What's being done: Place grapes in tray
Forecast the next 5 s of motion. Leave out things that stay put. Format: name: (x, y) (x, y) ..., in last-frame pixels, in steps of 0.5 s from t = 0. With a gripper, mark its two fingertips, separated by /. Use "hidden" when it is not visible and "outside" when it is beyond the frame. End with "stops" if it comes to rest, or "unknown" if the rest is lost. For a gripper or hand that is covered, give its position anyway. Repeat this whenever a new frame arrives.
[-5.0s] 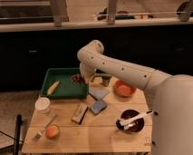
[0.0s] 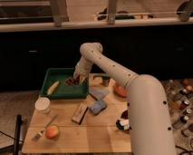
bunch of dark red grapes: (73, 81) (74, 80) (74, 80) (75, 80) (75, 79) (76, 79) (77, 81) (80, 87) stops
robot gripper: (74, 79)/(80, 84) (75, 78)/(81, 83) (75, 78)/(81, 83) (76, 78)/(81, 83) (76, 77)/(82, 82) (77, 77)/(82, 82) (76, 77)/(83, 82) (75, 77)/(86, 84) (72, 72)/(89, 85) (71, 71)/(90, 85) (71, 71)/(90, 85)

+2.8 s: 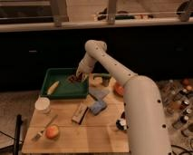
bunch of dark red grapes: (76, 79) (79, 85) (81, 88) stops
robot gripper: (77, 77)/(82, 82) (76, 77)/(85, 83) (74, 75)/(88, 85) (71, 71)/(90, 85) stops

